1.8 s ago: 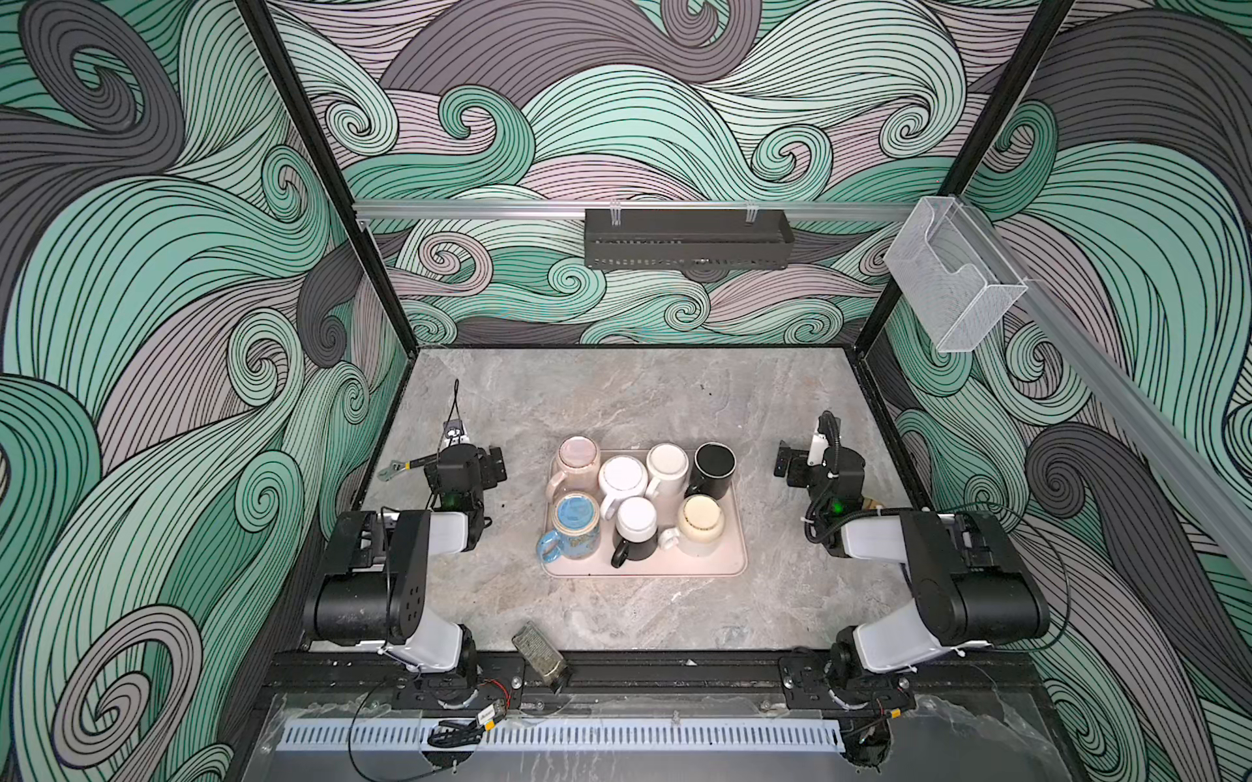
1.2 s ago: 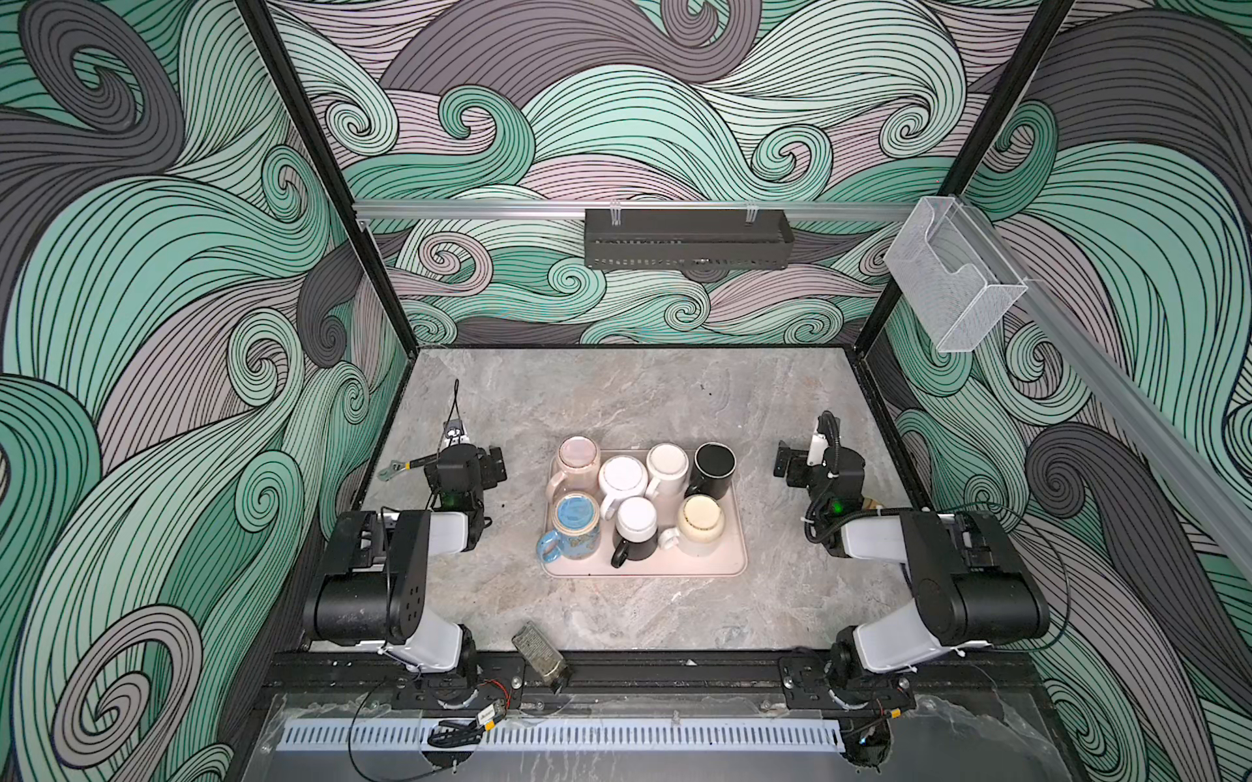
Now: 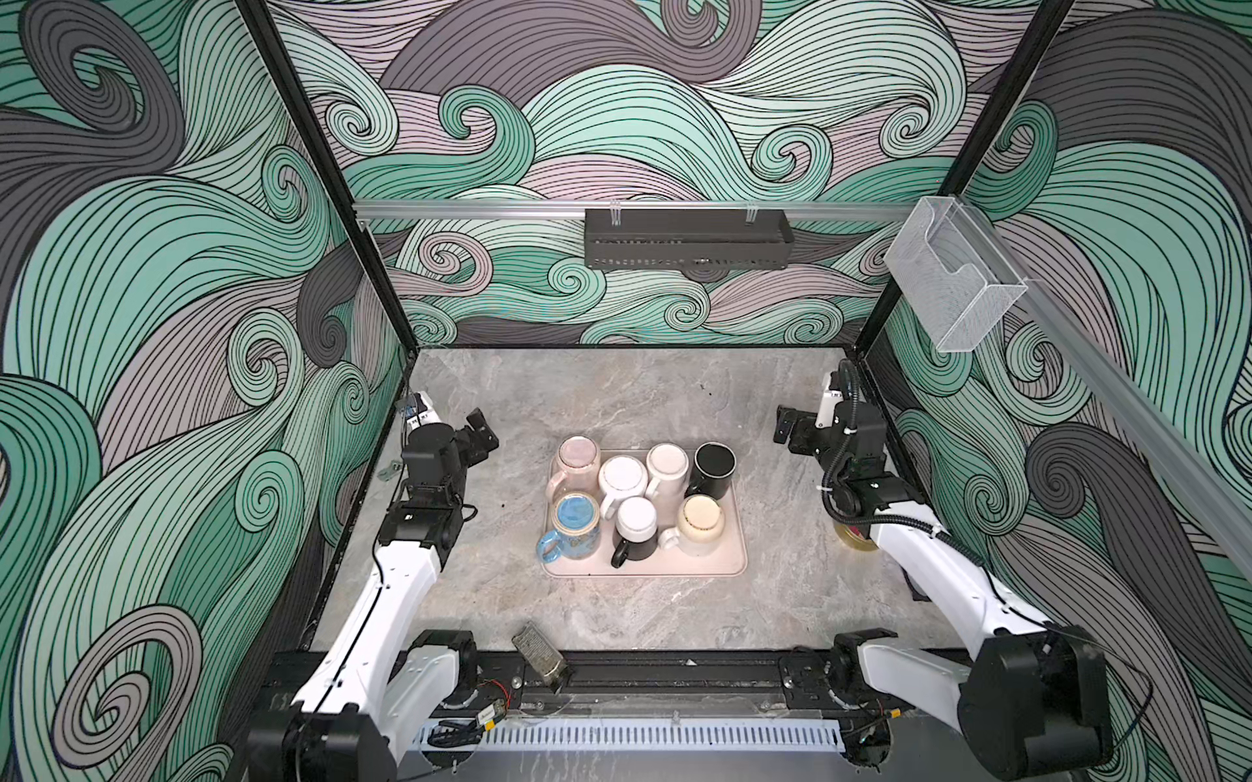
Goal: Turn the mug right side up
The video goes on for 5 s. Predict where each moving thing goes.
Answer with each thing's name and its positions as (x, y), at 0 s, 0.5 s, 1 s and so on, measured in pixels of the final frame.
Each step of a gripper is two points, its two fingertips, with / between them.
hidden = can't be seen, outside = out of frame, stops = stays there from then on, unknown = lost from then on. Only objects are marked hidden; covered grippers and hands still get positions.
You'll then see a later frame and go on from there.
robot's left gripper: (435, 435)/(479, 412) (509, 510)/(538, 501) (527, 545)/(554, 537) (535, 529)/(565, 522) (540, 531)/(569, 524) (543, 533)/(572, 526) (548, 540)/(576, 534) (553, 543)/(583, 542) (566, 545)/(592, 549) (562, 546)/(583, 549) (559, 539)/(575, 541)
robot's right gripper: (779, 409)/(828, 415) (733, 434)/(778, 429) (711, 450)/(758, 438) (714, 451)/(761, 439) (710, 454)/(756, 443) (709, 451)/(756, 440) (707, 450)/(752, 440) (704, 449)/(748, 440) stops

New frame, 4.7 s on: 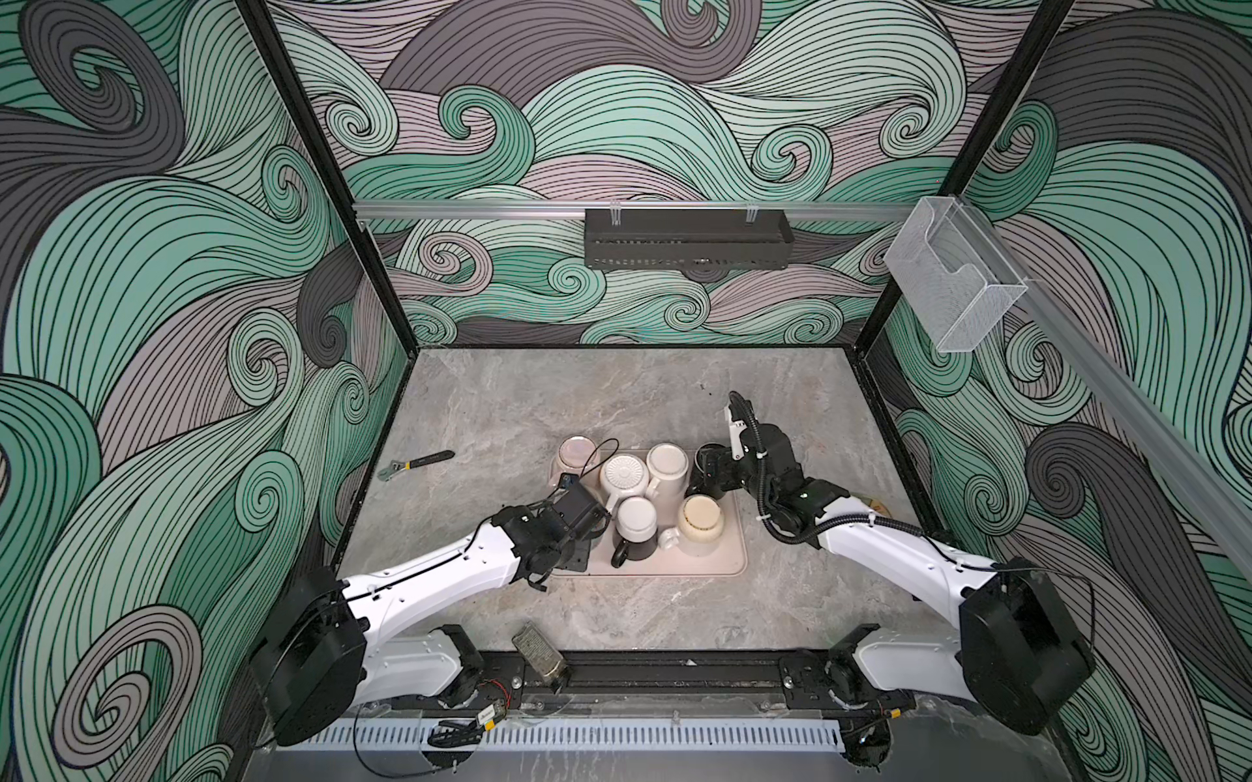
blue butterfly mug: (581, 524) (581, 523) (580, 520) (575, 513) (580, 491) (596, 434) (587, 367) (608, 348) (623, 350) (638, 348) (645, 344)
robot's left gripper: (558, 544)/(577, 547) (562, 537)/(573, 538) (560, 536)/(570, 538) (557, 531)/(567, 534) (566, 521)/(576, 523) (583, 462)/(593, 464) (577, 391)/(584, 389) (607, 376)/(609, 372) (618, 376)/(620, 372) (633, 376)/(635, 373) (642, 377)/(645, 373)
robot's right gripper: (701, 453)/(742, 445) (699, 452)/(738, 444) (696, 451)/(733, 443) (683, 450)/(719, 441) (674, 436)/(710, 427) (673, 408)/(704, 403) (683, 396)/(699, 403) (670, 377)/(673, 387) (649, 372)/(649, 383) (645, 370)/(643, 380) (647, 367)/(646, 371)

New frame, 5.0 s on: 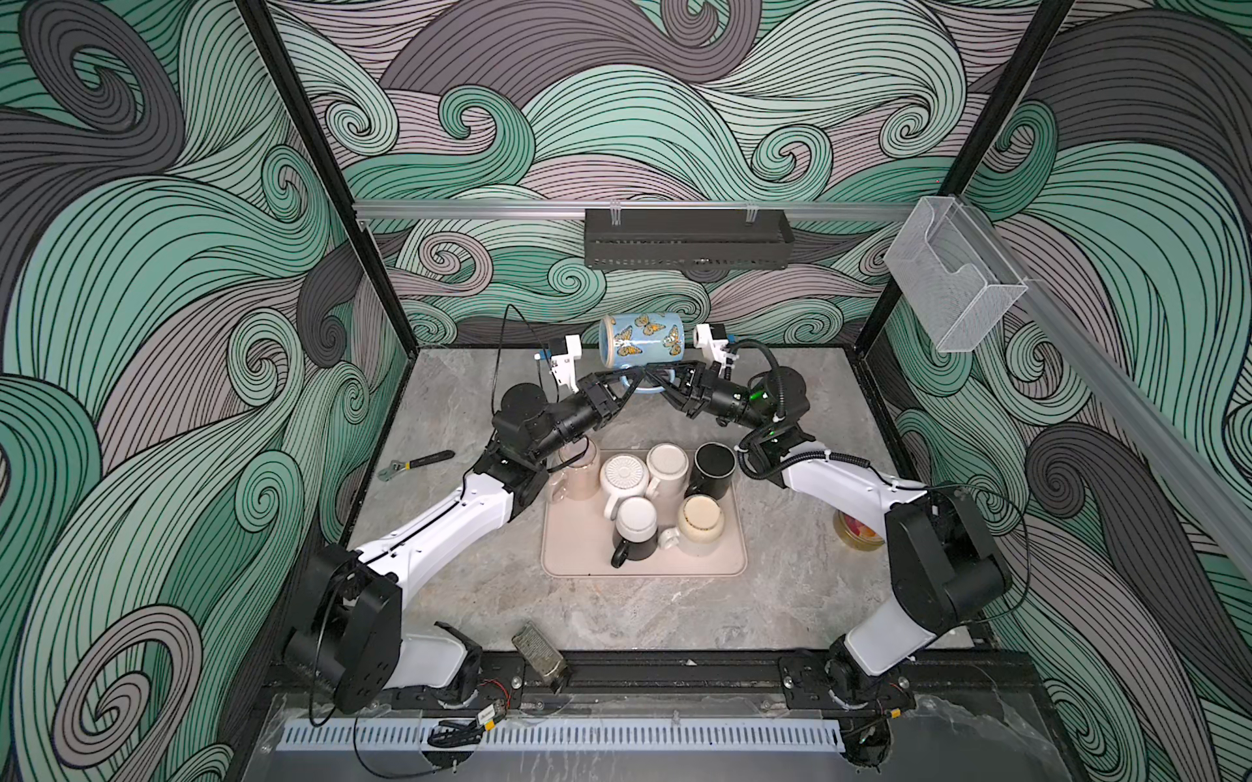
blue butterfly mug: (644, 344) (661, 346) (666, 359) (701, 349) (744, 368) (779, 393) (779, 407) stops
robot's left gripper: (642, 377)/(644, 373) (568, 407)/(608, 399) (558, 444)/(594, 435) (563, 445)/(599, 439) (562, 450)/(598, 444) (565, 453)/(601, 447) (567, 457)/(603, 450) (568, 462)/(604, 454) (569, 464)/(604, 456) (552, 457)/(591, 452) (541, 471)/(585, 467)
robot's right gripper: (647, 368)/(646, 371) (663, 365)/(662, 370) (664, 374)/(666, 378) (703, 369)/(710, 369) (755, 383)/(763, 382) (781, 416)/(788, 415) (781, 428)/(789, 428) (781, 429)/(791, 428) (787, 417)/(806, 417) (752, 397)/(780, 393) (669, 422)/(704, 407)

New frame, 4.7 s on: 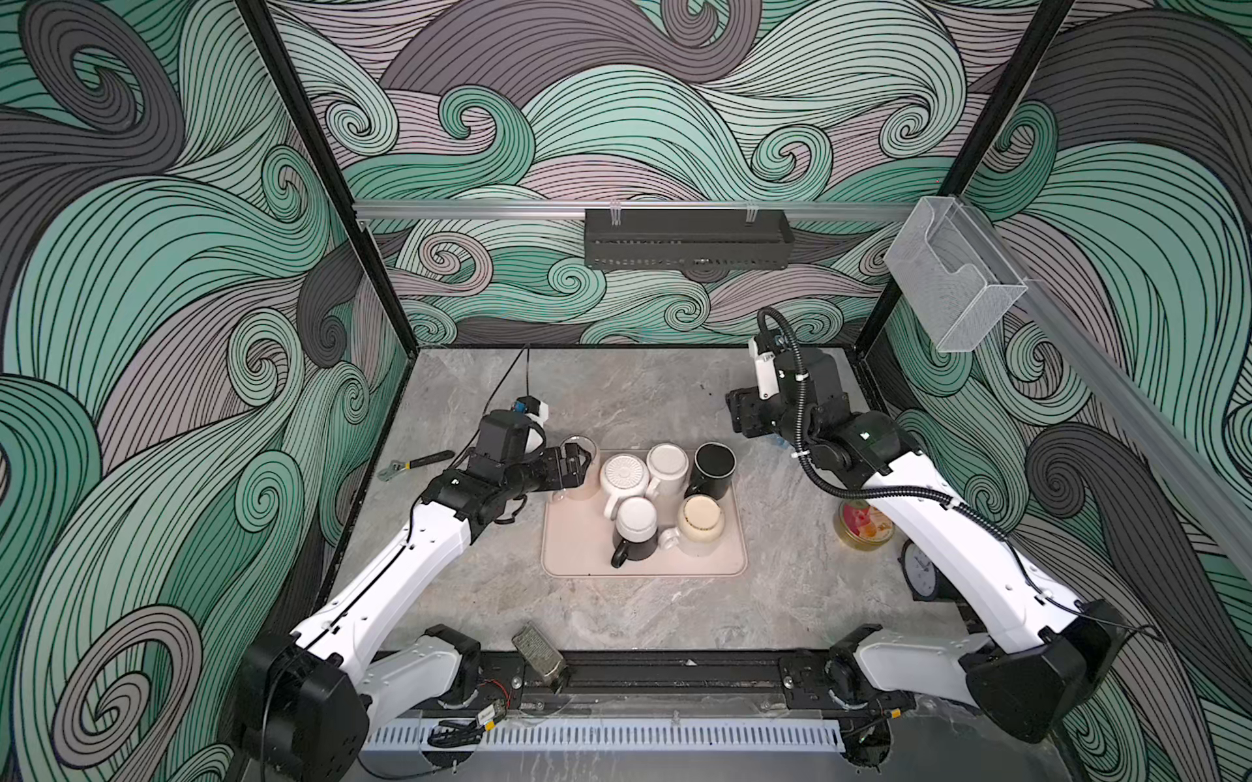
pink mug: (575, 467) (575, 467) (575, 467) (575, 467) (575, 467) (575, 467) (575, 467) (575, 467) (574, 464) (572, 456) (568, 430)
robot's left gripper: (548, 463)/(590, 458) (535, 474)/(580, 471) (542, 481)/(581, 479) (546, 486)/(581, 486) (554, 491)/(584, 493) (555, 487)/(582, 490) (560, 488)/(580, 491) (564, 487)/(576, 488) (563, 485)/(572, 486) (560, 488)/(569, 490) (548, 458)/(558, 460)
robot's right gripper: (726, 399)/(763, 391) (655, 438)/(686, 422) (652, 441)/(682, 425) (651, 443)/(680, 428) stops

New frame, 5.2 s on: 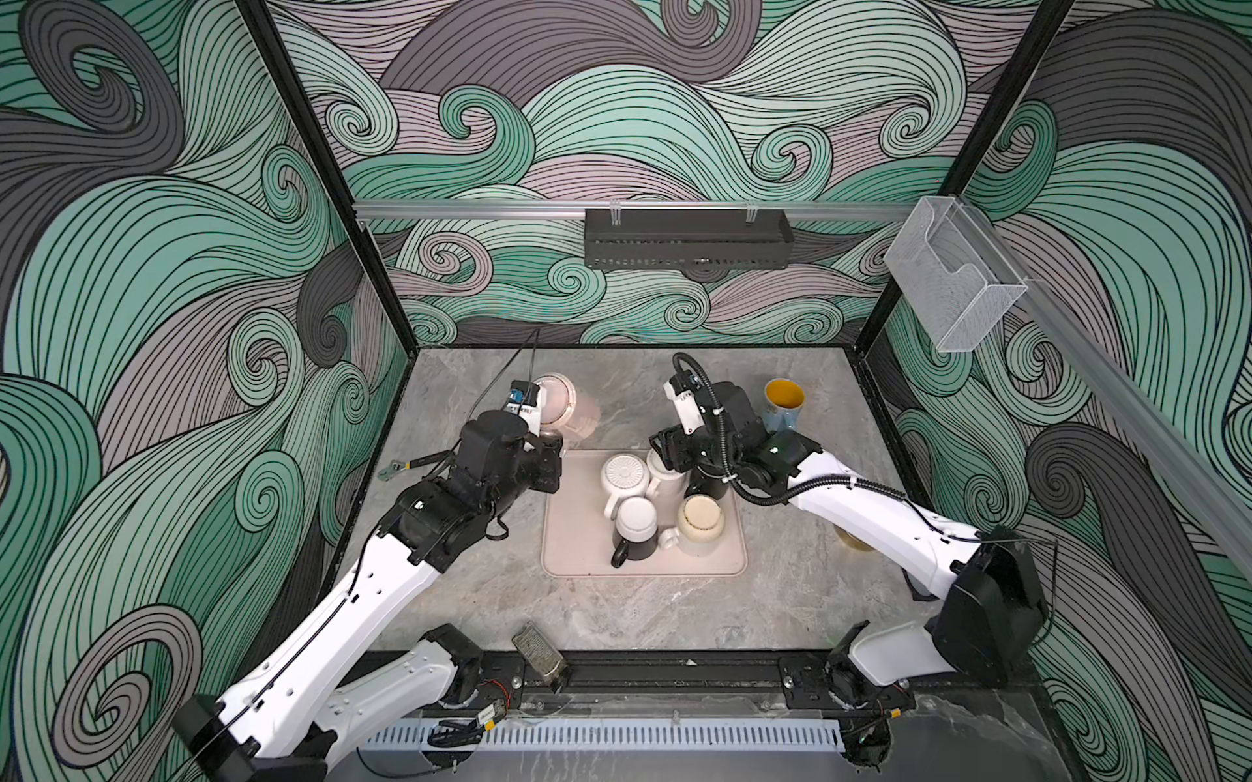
pink mug: (565, 409) (579, 371) (590, 357) (601, 359) (604, 361) (602, 359) (597, 356) (593, 362) (591, 371) (603, 379) (665, 356)
robot's left gripper: (551, 439)/(561, 441) (578, 399)/(585, 398) (591, 388)/(595, 386) (601, 388)/(604, 385) (608, 393)/(610, 389) (609, 392)/(611, 389) (611, 391)/(613, 387) (609, 392)/(613, 388) (550, 436)/(584, 425) (530, 455)/(570, 443) (543, 453)/(580, 444)
robot's right gripper: (652, 441)/(678, 430) (654, 424)/(672, 419) (644, 411)/(652, 411) (637, 399)/(640, 401) (625, 389)/(625, 393) (615, 383)/(614, 387) (610, 380)/(609, 383) (607, 382)/(606, 384) (608, 385)/(608, 388) (617, 394)/(619, 396) (669, 373)/(674, 375)

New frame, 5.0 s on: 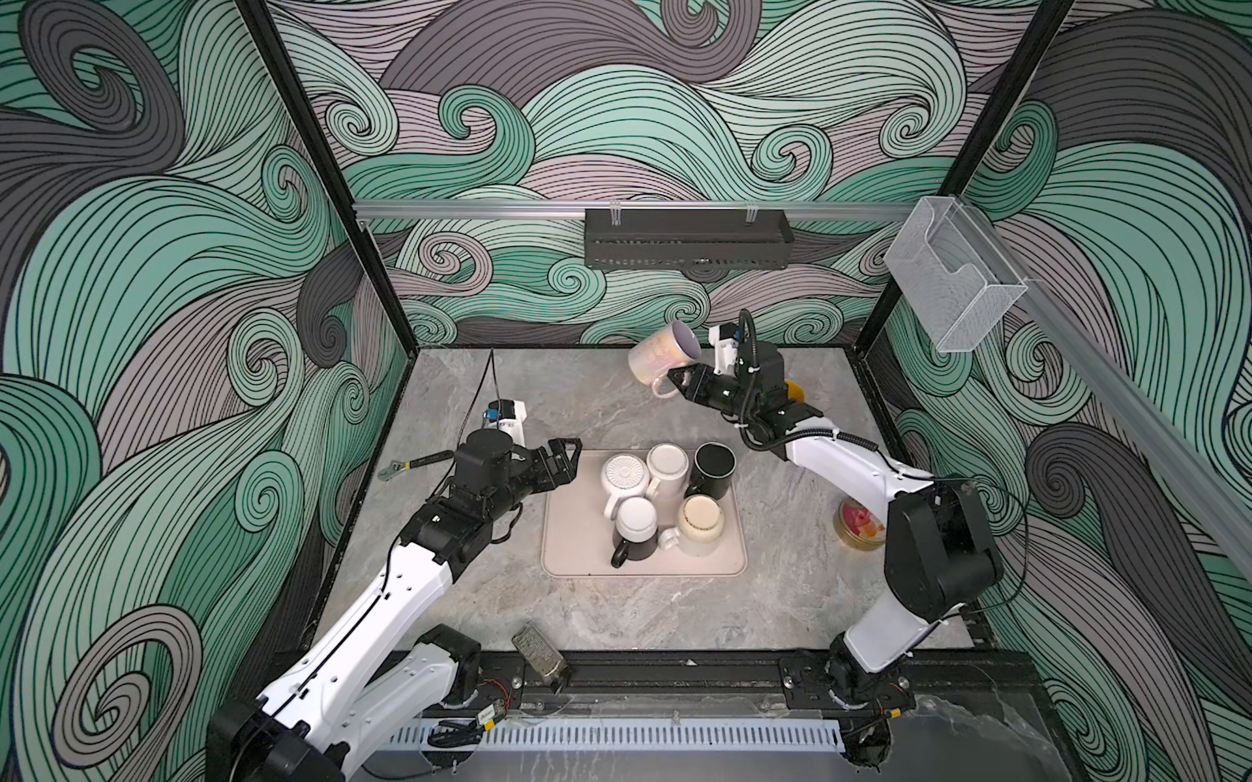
pink mug: (665, 356) (693, 362) (712, 378) (725, 381) (729, 386) (733, 393) (737, 396) stops
robot's left gripper: (543, 453)/(580, 444) (546, 450)/(583, 441) (546, 449)/(582, 440) (546, 451)/(583, 442) (548, 453)/(584, 443) (549, 453)/(585, 444) (550, 456)/(586, 447) (550, 461)/(586, 451) (550, 461)/(585, 452) (550, 462)/(586, 453) (545, 479)/(584, 471)
robot's right gripper: (669, 373)/(674, 375) (699, 372)/(707, 372) (715, 398)/(723, 398) (730, 395)/(738, 395) (732, 402)/(740, 402) (734, 410)/(741, 410) (735, 412)/(742, 413) (740, 419)/(747, 420) (739, 424)/(749, 425) (741, 417)/(756, 418) (755, 410)/(776, 411)

